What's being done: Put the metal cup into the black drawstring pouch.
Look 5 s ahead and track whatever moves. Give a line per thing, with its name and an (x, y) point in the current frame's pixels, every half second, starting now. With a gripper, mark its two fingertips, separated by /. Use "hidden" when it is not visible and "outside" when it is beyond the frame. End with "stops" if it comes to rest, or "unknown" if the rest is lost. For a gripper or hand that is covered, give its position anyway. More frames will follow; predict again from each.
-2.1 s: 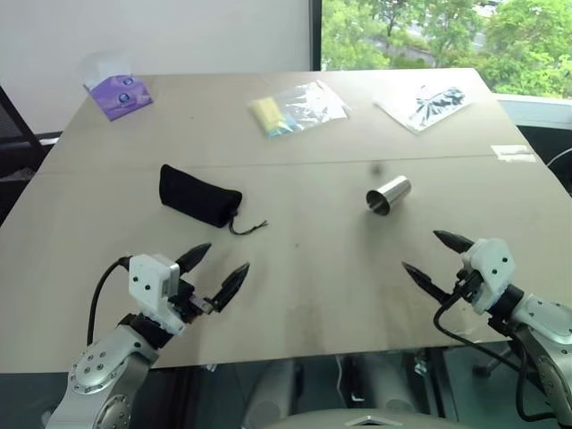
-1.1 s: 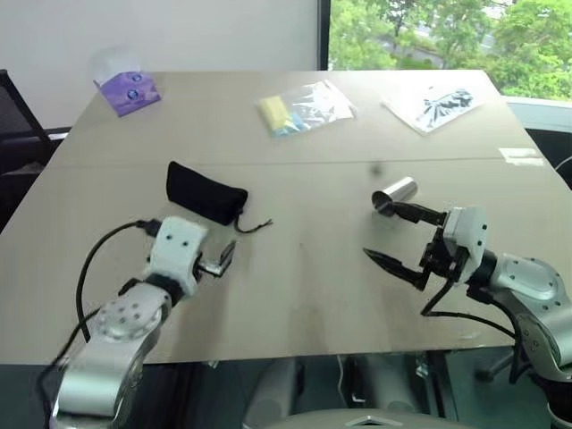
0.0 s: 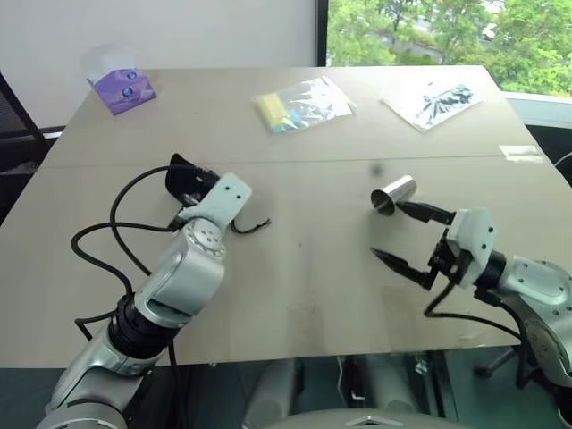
black drawstring pouch: (200, 189) (198, 185) (202, 185) (231, 192) (260, 198) (272, 203) (279, 199) (279, 192) (283, 184) (287, 176) (291, 161)
metal cup: (394, 195) (400, 192) (399, 191) (364, 201) (328, 212) (315, 218) (299, 223) (295, 212) (290, 202) hidden hidden
left gripper: (206, 190)/(226, 204) (202, 187)/(220, 199) (207, 188)/(222, 199) (240, 198)/(247, 207) (273, 207)/(272, 214) (286, 208)/(284, 214) (290, 199)/(289, 205) (298, 197)/(296, 203) (309, 193)/(307, 199) (315, 185)/(314, 190) (320, 181)/(319, 186)
right gripper: (395, 204)/(370, 248) (404, 194)/(386, 218) (401, 193)/(393, 199) (369, 194)/(365, 204) (337, 195)/(338, 209) (325, 203)/(325, 217) (309, 210)/(308, 223) (304, 206)/(302, 215) (300, 197)/(296, 204) (302, 183)/(298, 191) (304, 180)/(300, 186)

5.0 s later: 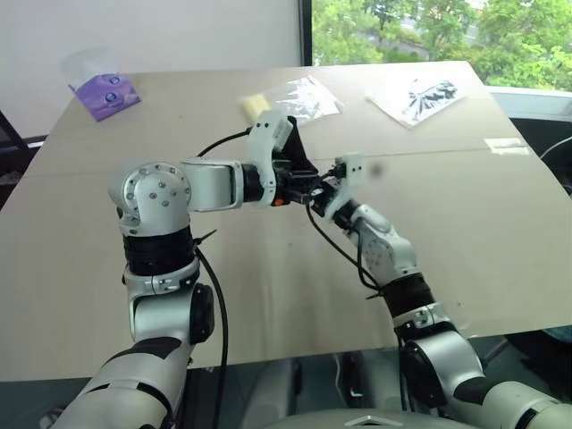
black drawstring pouch: (291, 161) (286, 168) (279, 177) (278, 183) (285, 175) (290, 176) (297, 176) (287, 196) (277, 192) (279, 176) (280, 161)
metal cup: hidden hidden (280, 200) (278, 205) hidden hidden hidden hidden hidden hidden (282, 162)
left gripper: (320, 181)/(319, 186) (317, 172)/(316, 177) (311, 162)/(310, 167) (311, 169)/(310, 174) (317, 190)/(317, 195) (318, 206)/(318, 210) (317, 205)/(317, 210) (302, 203)/(303, 208) (294, 166)/(295, 171) (281, 153)/(282, 157) (267, 139)/(269, 144)
right gripper: (304, 180)/(300, 186) (299, 185)/(296, 192) (291, 192)/(288, 198) (290, 198)/(287, 204) (307, 192)/(304, 198) (308, 183)/(304, 190) (310, 178)/(305, 184) (299, 198)/(295, 205) (291, 200)/(286, 208) (309, 188)/(294, 208) (326, 177)/(303, 208)

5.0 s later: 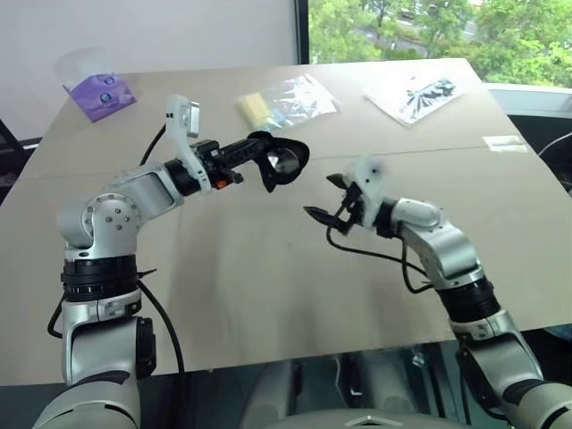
black drawstring pouch: (280, 161) (269, 165) (269, 179) (261, 195) (252, 190) (255, 188) (261, 192) (263, 198) (263, 198) (265, 204) (270, 202)
metal cup: (282, 162) (275, 167) (273, 179) (265, 194) (256, 189) hidden hidden hidden hidden hidden hidden
left gripper: (267, 139)/(269, 144) (261, 142)/(263, 146) (254, 159)/(255, 163) (246, 177)/(248, 182) (235, 176)/(236, 180) (242, 176)/(244, 180) (254, 174)/(256, 179) (257, 186)/(258, 191) (253, 191)/(255, 196) (257, 189)/(259, 194) (258, 187)/(260, 191)
right gripper: (326, 177)/(303, 208) (289, 158)/(276, 179) (304, 163)/(300, 168) (324, 163)/(317, 169) (319, 175)/(303, 192) (293, 147)/(267, 175) (271, 174)/(261, 191) (266, 183)/(263, 194) (266, 183)/(264, 190) (290, 183)/(287, 192) (321, 219)/(319, 228)

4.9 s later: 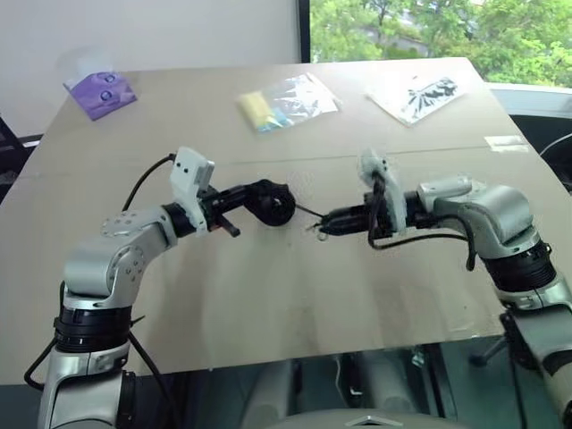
black drawstring pouch: (270, 202) (273, 200) (272, 197) (271, 195) (270, 194) (283, 192) (314, 189) (329, 188) (331, 189) stops
left gripper: (258, 187)/(260, 191) (259, 187)/(261, 191) (256, 181)/(258, 186) (255, 180)/(257, 184) (254, 178)/(256, 182) (263, 164)/(270, 170) (287, 133)/(307, 143) (319, 93)/(345, 106) (355, 103)/(382, 118) (371, 110)/(383, 118) (374, 115)/(383, 121)
right gripper: (320, 221)/(318, 228) (324, 214)/(321, 228) (343, 206)/(322, 233) (319, 209)/(305, 228) (295, 212)/(289, 222) (306, 189)/(303, 196) (350, 130)/(349, 138) (371, 90)/(370, 99) (366, 97)/(366, 106) (368, 99)/(368, 107) (371, 103)/(371, 112)

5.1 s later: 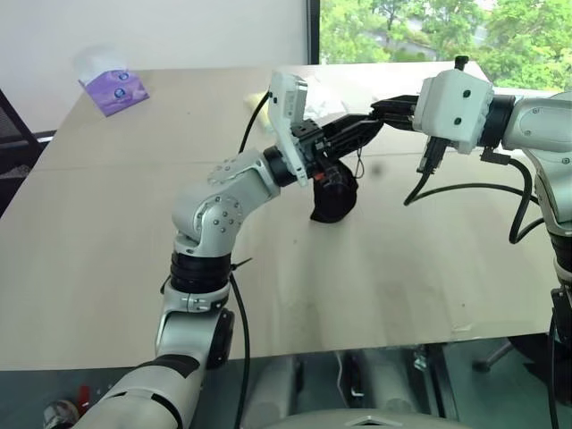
black drawstring pouch: (334, 191) (345, 197) (354, 203) (354, 206) (350, 206) (350, 206) (350, 206) (355, 206) (355, 206) (349, 206) (350, 206)
left gripper: (374, 116)/(383, 122) (351, 124)/(357, 129) (332, 131)/(338, 134) (359, 131)/(369, 137) (381, 130)/(393, 138) (381, 131)/(391, 137) (376, 136)/(384, 141) (351, 158)/(357, 162) (352, 157)/(361, 163) (388, 129)/(404, 140) (386, 132)/(400, 141)
right gripper: (371, 105)/(371, 113) (385, 111)/(384, 119) (398, 116)/(397, 123) (391, 116)/(391, 124) (380, 121)/(380, 129) (378, 121)/(378, 129) (382, 121)/(381, 128) (403, 116)/(402, 123) (406, 114)/(405, 121) (383, 117)/(383, 125) (382, 123)/(382, 131)

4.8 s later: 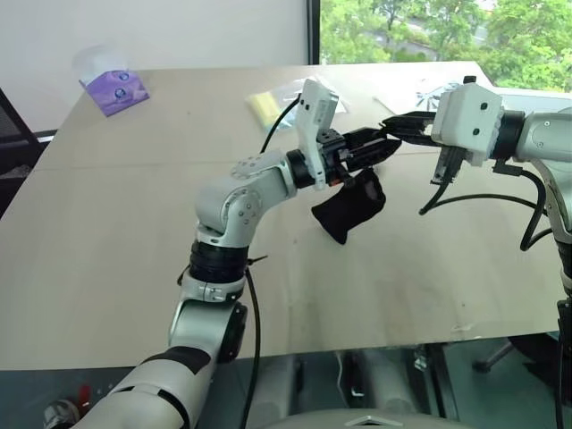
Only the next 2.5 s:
left gripper: (386, 131)/(402, 141) (387, 133)/(397, 141) (383, 147)/(390, 154) (363, 170)/(369, 175) (339, 182)/(351, 191) (321, 182)/(338, 195)
right gripper: (382, 122)/(382, 130) (383, 124)/(383, 132) (404, 104)/(403, 111) (440, 97)/(439, 105) (449, 138)/(447, 144) (442, 174)/(441, 180)

